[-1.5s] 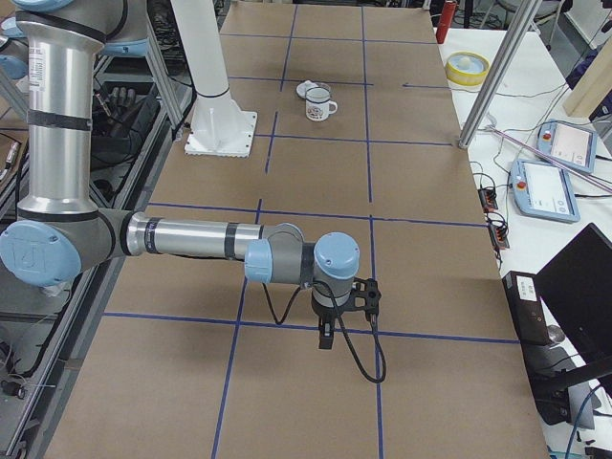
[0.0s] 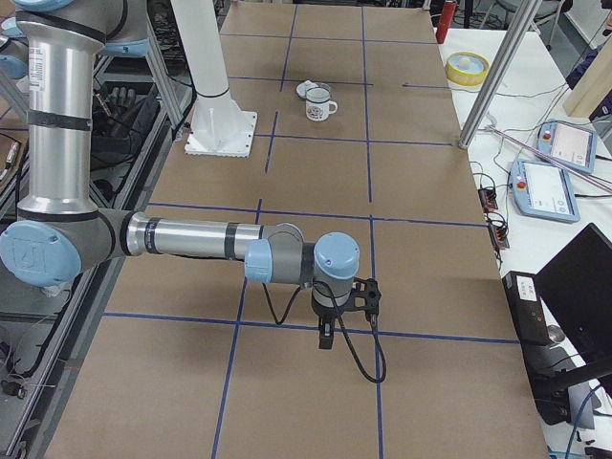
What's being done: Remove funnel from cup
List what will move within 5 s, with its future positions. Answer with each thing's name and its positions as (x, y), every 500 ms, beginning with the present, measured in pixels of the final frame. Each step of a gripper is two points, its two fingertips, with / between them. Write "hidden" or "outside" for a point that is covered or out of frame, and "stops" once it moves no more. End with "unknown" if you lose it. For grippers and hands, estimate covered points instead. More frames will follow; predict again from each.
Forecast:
clear funnel: (318, 94) (318, 94) (318, 94) (318, 94) (318, 94) (318, 94) (318, 94) (318, 94) (322, 87) (326, 77) (334, 67)
robot's left gripper: outside outside outside/(349, 2) (350, 15)/(359, 20) (341, 43)/(355, 49) (329, 68)/(345, 75) (325, 88)/(340, 97) (319, 96)/(333, 105) (323, 101)/(328, 104) (327, 96)/(328, 96) (344, 69)/(345, 69)

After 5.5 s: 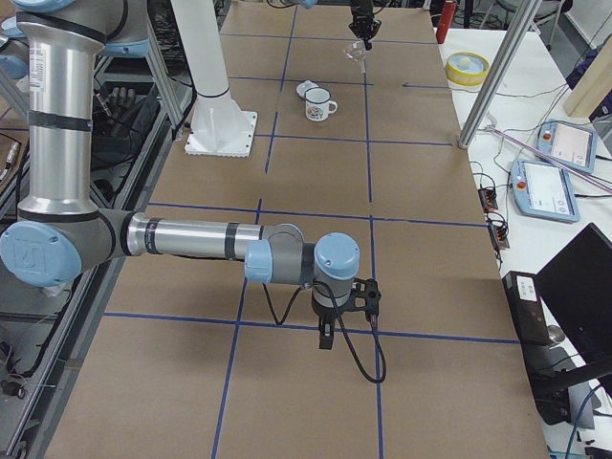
clear funnel: (357, 53) (383, 64) (400, 74) (395, 82) (390, 90) (387, 93) stops
robot's left gripper: (368, 54)/(369, 54) (391, 59)/(391, 59) (405, 69)/(405, 69) (396, 80)/(397, 80) (391, 83)/(392, 82) (388, 86)/(389, 86) (383, 88)/(392, 79) (366, 87)/(378, 79) (346, 79)/(359, 79) (315, 76)/(327, 83) (299, 78)/(310, 86)

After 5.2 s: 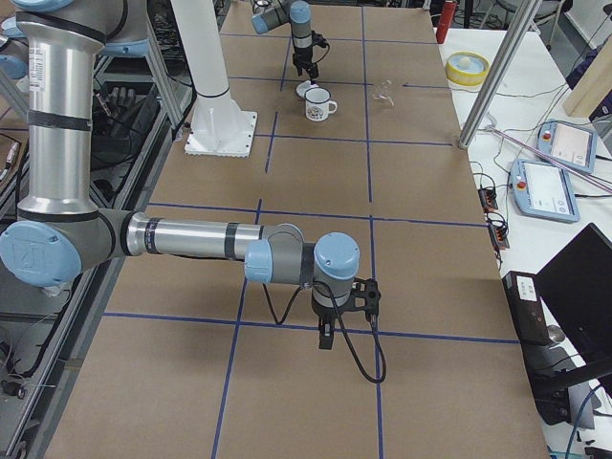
white cup lid: (307, 89) (307, 89) (307, 89) (307, 89) (308, 83) (308, 76) (310, 75) (311, 82) (313, 86) (314, 88) (315, 90)
robot's left gripper: (300, 80)/(311, 88) (303, 87)/(313, 94) (303, 86)/(311, 92) (303, 85)/(308, 89) (303, 85)/(307, 88) (302, 75)/(307, 78) (305, 69)/(310, 72) (306, 80)/(311, 83) (308, 84)/(313, 87) stops

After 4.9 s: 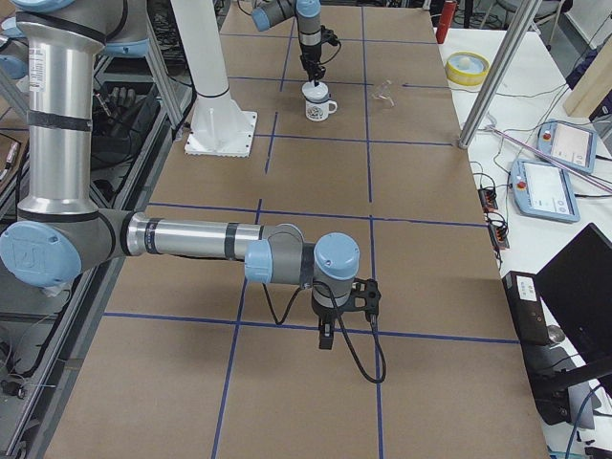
robot's left gripper: (310, 85)/(315, 89) (311, 88)/(316, 91) (312, 88)/(316, 92) (312, 89)/(317, 93) (312, 87)/(318, 93) (313, 80)/(324, 91) (335, 50)/(342, 61) (351, 8)/(353, 18) outside outside outside

